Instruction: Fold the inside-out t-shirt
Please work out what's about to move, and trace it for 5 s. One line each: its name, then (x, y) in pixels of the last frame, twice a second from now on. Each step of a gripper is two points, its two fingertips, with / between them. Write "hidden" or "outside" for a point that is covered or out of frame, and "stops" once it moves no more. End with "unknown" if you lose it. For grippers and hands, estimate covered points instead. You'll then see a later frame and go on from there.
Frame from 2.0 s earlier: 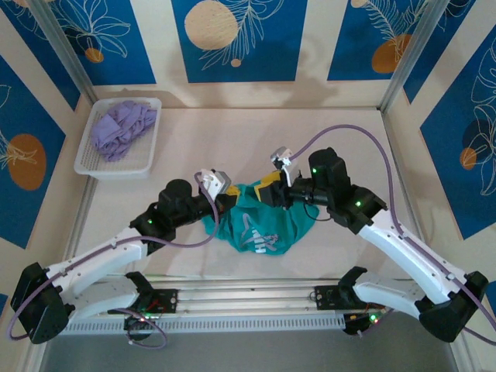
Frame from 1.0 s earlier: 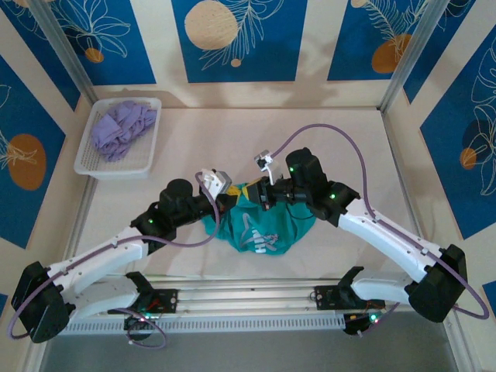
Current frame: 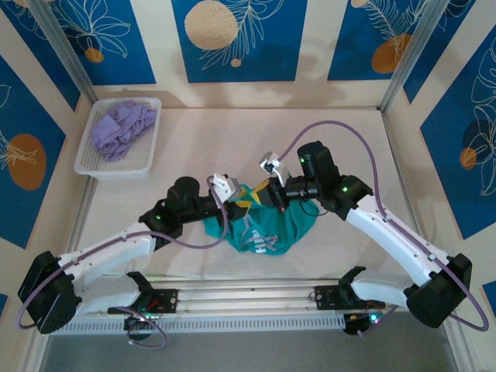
teal t-shirt: (260, 218) (260, 218) (260, 217) (260, 217) (259, 215) (257, 210) (242, 173) (255, 191) (256, 191) (256, 192) (255, 197)
robot's left gripper: (246, 192)/(251, 202) (245, 185)/(252, 200) (251, 191)/(254, 198) (241, 185)/(241, 185) (223, 179)/(223, 180) (217, 172)/(217, 172) (170, 116)/(170, 116) (188, 181)/(188, 181) (188, 181)/(188, 181) (189, 182)/(189, 182) (181, 177)/(181, 177)
robot's right gripper: (253, 194)/(253, 194) (253, 194)/(253, 193) (253, 195)/(254, 195) (267, 180)/(275, 174) (286, 193)/(298, 193) (296, 190)/(296, 190) (333, 159)/(334, 159) (297, 203)/(309, 205) (276, 177)/(287, 177) (281, 177)/(282, 177) (271, 218)/(273, 218)

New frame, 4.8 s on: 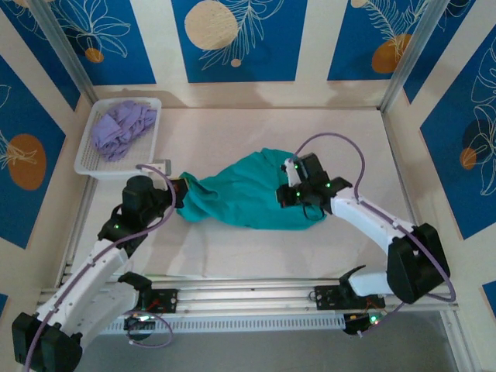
teal t-shirt: (255, 193) (256, 202) (256, 202) (256, 202) (238, 172) (210, 167) (227, 215) (231, 222) stops
robot's left gripper: (185, 179)/(185, 179) (180, 177)/(181, 177) (181, 177)/(181, 177) (181, 177)/(181, 177) (149, 124)/(149, 124) (113, 82)/(113, 82) (152, 178)/(152, 178) (155, 184)/(155, 184) stops
robot's right gripper: (279, 195)/(279, 195) (278, 209)/(287, 208) (277, 206)/(288, 204) (283, 200)/(284, 200) (339, 144)/(339, 144) (351, 134)/(351, 134) (292, 239)/(294, 239) (289, 235)/(297, 236) (292, 253)/(302, 254) (289, 258)/(298, 259) (288, 258)/(292, 259)

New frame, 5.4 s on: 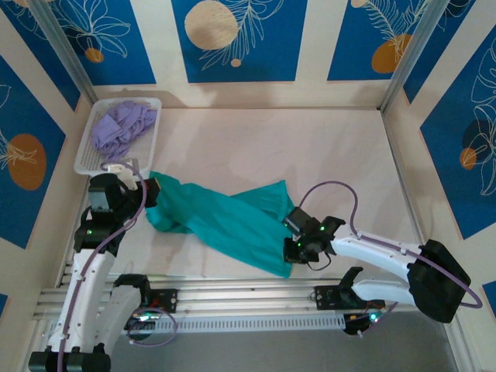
teal t-shirt: (231, 222) (231, 222) (231, 222) (231, 222) (224, 198) (214, 167) (222, 170) (233, 157) (225, 136) (229, 169) (237, 195)
robot's left gripper: (156, 181)/(156, 181) (156, 179)/(156, 179) (155, 180)/(155, 180) (155, 179)/(155, 179) (156, 178)/(156, 178) (109, 116)/(109, 116) (76, 96)/(76, 96) (134, 85)/(134, 85) (97, 82)/(97, 82) (71, 74)/(71, 74) (166, 93)/(168, 92)
robot's right gripper: (287, 258)/(290, 258) (289, 262)/(295, 263) (285, 258)/(289, 258) (284, 258)/(288, 259) (285, 235)/(286, 235) (343, 135)/(344, 135) (384, 130)/(385, 130) (348, 100)/(349, 100) (383, 107)/(384, 107) (412, 120)/(413, 120) (337, 101)/(340, 101)

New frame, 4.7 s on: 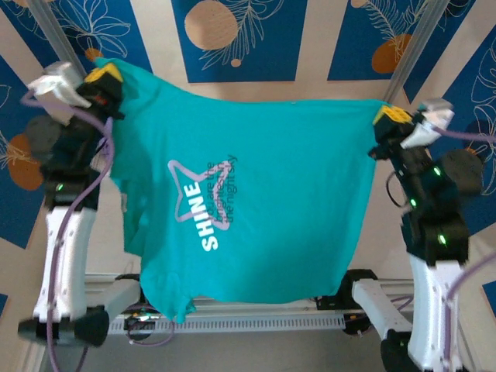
robot's left gripper: (111, 65)/(111, 65) (181, 108)/(189, 105) (182, 145)/(196, 139) (198, 201)/(214, 200) (285, 225)/(291, 243) (304, 224)/(308, 237) (293, 221)/(293, 221) (287, 217)/(287, 217) stops
robot's right gripper: (385, 106)/(386, 106) (321, 108)/(329, 110) (313, 166)/(325, 170) (319, 218)/(332, 224) (318, 223)/(319, 223) (311, 209)/(312, 210) (305, 199)/(311, 203) (290, 207)/(301, 209) (288, 204)/(295, 205) (299, 198)/(300, 198) (309, 196)/(313, 198)

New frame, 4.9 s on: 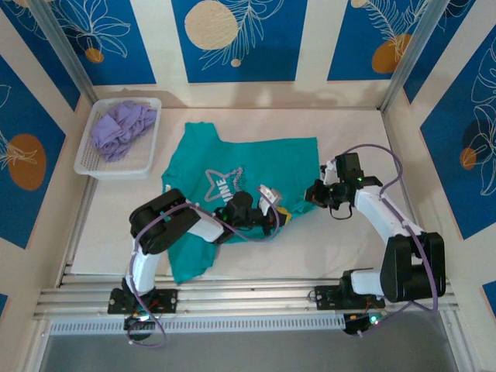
teal t-shirt: (237, 195) (237, 195) (237, 195) (237, 195) (237, 194) (236, 191) (236, 190) (236, 190) (235, 188) (240, 167) (239, 162)
robot's left gripper: (290, 215)/(290, 215) (289, 219)/(289, 219) (288, 219)/(289, 219) (288, 219)/(288, 219) (293, 214)/(294, 214) (257, 208)/(267, 213) (186, 244)/(202, 242) (178, 268)/(191, 266) (186, 248)/(186, 248) (147, 154)/(147, 154) (138, 84)/(139, 84)
robot's right gripper: (306, 197)/(307, 198) (300, 202)/(311, 205) (296, 214)/(303, 216) (301, 210)/(302, 210) (306, 209)/(306, 209) (327, 196)/(328, 196) (327, 187)/(328, 187) (326, 185)/(327, 185) (326, 185)/(327, 185) (356, 146)/(356, 146) (364, 114)/(364, 115)

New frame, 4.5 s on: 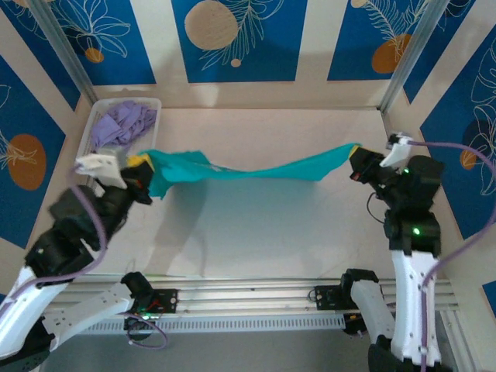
teal t-shirt: (240, 167) (239, 162) (238, 158) (236, 153) (243, 170) (250, 186) stops
robot's left gripper: (149, 155)/(149, 155) (137, 84)/(137, 84) (158, 85)/(158, 85) (110, 104)/(110, 104) (166, 91)/(166, 91) (191, 113)/(204, 111) (191, 167)/(204, 161) (205, 197)/(219, 195) (208, 198)/(222, 197) (195, 231)/(208, 230) (187, 263)/(200, 261)
robot's right gripper: (355, 147)/(355, 147) (364, 115)/(365, 115) (358, 103)/(359, 103) (395, 124)/(396, 124) (366, 105)/(367, 105) (317, 118)/(324, 119) (327, 172)/(337, 177) (335, 215)/(345, 223) (337, 224)/(344, 230) (337, 220)/(337, 220) (335, 215)/(335, 215)

